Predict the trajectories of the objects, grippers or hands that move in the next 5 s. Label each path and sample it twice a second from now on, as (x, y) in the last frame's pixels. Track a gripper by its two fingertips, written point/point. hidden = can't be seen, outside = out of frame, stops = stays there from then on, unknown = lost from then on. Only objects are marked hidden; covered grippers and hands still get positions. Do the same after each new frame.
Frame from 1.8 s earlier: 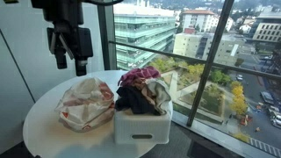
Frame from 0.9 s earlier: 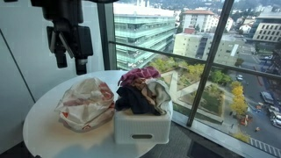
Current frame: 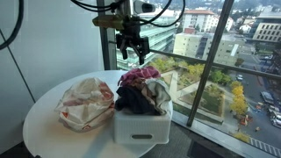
pink cloth: (139, 76) (139, 76) (139, 76) (140, 77) (140, 77) (141, 74) (138, 64) (116, 59) (94, 67) (91, 73) (89, 79)
gripper: (142, 65)/(126, 60) (145, 66)/(131, 62) (144, 73)/(131, 69) (142, 76)/(130, 72) (142, 79)/(136, 77) (141, 76)/(140, 76) (141, 54)/(140, 54) (112, 40)/(111, 39) (88, 61)/(86, 60) (80, 74)/(78, 74) (85, 68)/(84, 68)

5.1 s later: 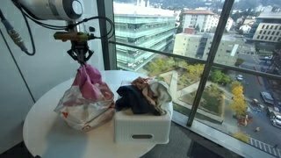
pink cloth: (88, 81) (85, 92) (85, 98) (87, 95) (91, 97) stops
white and red plastic bag: (86, 104) (86, 104) (87, 104) (88, 101) (90, 100) stops
gripper: (85, 68)/(84, 68) (83, 79)/(82, 79) (83, 89)/(81, 89) (87, 82)/(86, 82) (95, 84)/(89, 85) (103, 77)/(89, 77) (103, 77)/(88, 77) (117, 78)/(104, 77) (134, 78)/(123, 75) (142, 78)/(132, 76) (151, 80)/(142, 79)

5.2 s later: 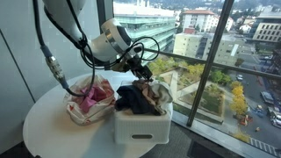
peach and beige cloth: (155, 93) (156, 95) (157, 96) (143, 82) (127, 67) (111, 51) (103, 78) (97, 81) (96, 77) (94, 75) (92, 78)
gripper: (152, 83)/(143, 81) (152, 90)/(145, 88) (149, 90)/(148, 89) (148, 76)/(147, 76) (136, 42)/(135, 42) (109, 38)/(108, 38) (102, 70)/(100, 70) (93, 72)/(92, 72) (94, 64)/(92, 64) (92, 64)/(90, 64) (89, 62)/(88, 62)

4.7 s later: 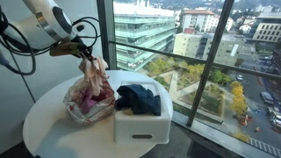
peach and beige cloth: (94, 74) (91, 82) (91, 88) (93, 94) stops
gripper: (91, 61)/(89, 61) (88, 67)/(86, 68) (90, 76)/(88, 76) (92, 88)/(90, 88) (95, 94)/(94, 94) (92, 88)/(85, 88) (111, 69)/(98, 68) (129, 71)/(116, 68) (142, 86)/(132, 80) (142, 97)/(133, 91) (139, 101)/(133, 96)

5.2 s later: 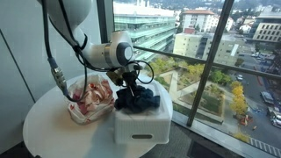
peach and beige cloth: (94, 95) (94, 95) (94, 95) (93, 96) (93, 97) (93, 99) (92, 101) stops
dark navy cloth: (137, 100) (131, 94) (115, 81) (100, 80) (87, 80) (89, 89) (90, 93) stops
gripper: (138, 101)/(133, 96) (130, 93)/(128, 91) (113, 73)/(111, 71) (94, 65)/(91, 64) (83, 69)/(79, 68) (90, 84)/(86, 83) (87, 89)/(83, 89) (89, 95)/(86, 95) (91, 99)/(86, 99) (94, 86)/(82, 87) (106, 79)/(94, 82)

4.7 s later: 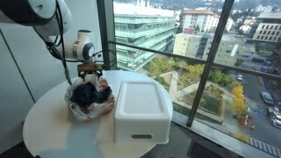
peach and beige cloth: (92, 102) (92, 102) (92, 102) (92, 102) (92, 102) (92, 103) (89, 104) stops
gripper: (99, 80)/(86, 81) (108, 80)/(97, 83) (108, 81)/(97, 85) (112, 82)/(101, 86) (111, 85)/(105, 87) (112, 91)/(111, 91) (104, 95)/(102, 95) (102, 92)/(101, 91) (102, 93)/(96, 93) (106, 101)/(93, 100) (113, 106)/(101, 104)

